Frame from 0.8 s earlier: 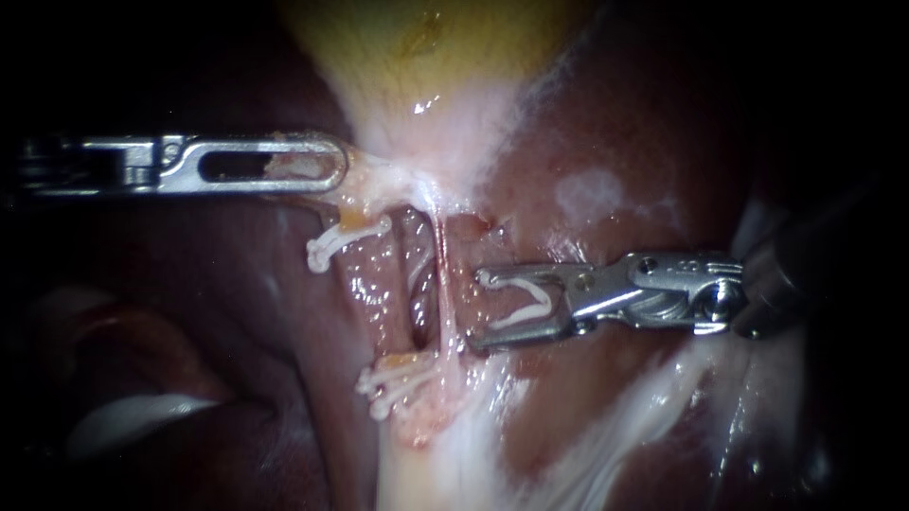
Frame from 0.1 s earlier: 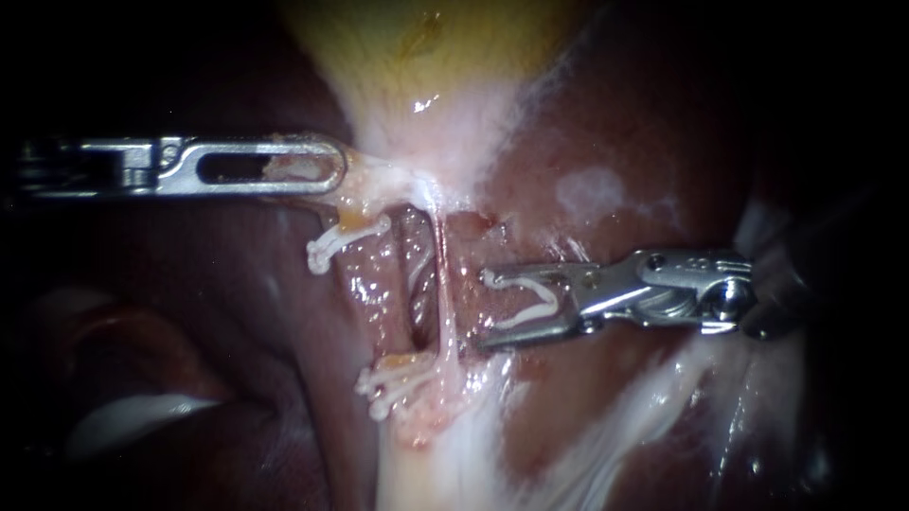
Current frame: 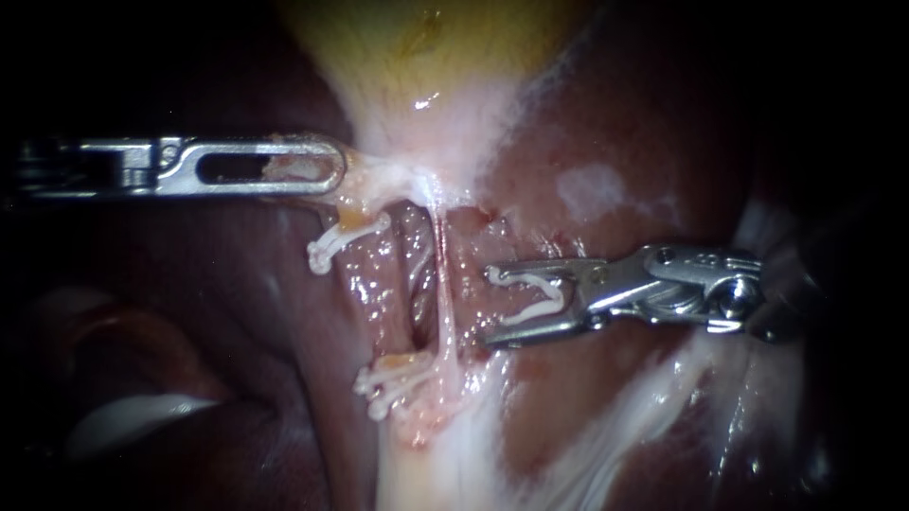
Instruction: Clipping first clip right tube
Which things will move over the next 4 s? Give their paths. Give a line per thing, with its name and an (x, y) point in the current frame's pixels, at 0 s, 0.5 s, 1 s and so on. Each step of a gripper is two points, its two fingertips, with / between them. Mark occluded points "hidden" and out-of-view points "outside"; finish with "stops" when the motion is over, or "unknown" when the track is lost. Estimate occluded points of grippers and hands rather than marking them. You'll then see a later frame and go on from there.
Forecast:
white surgical clip: (528, 294) (524, 294) (493, 296) (465, 302) (449, 321) (433, 339) (424, 342) stops
right gripper: (489, 268)/(484, 341) (481, 270)/(476, 343) (452, 274)/(444, 340) (426, 281)/(417, 341) (411, 301)/(405, 359) (396, 321)/(393, 376) (383, 330)/(380, 371) (373, 340)/(371, 366) (378, 346)/(379, 365)

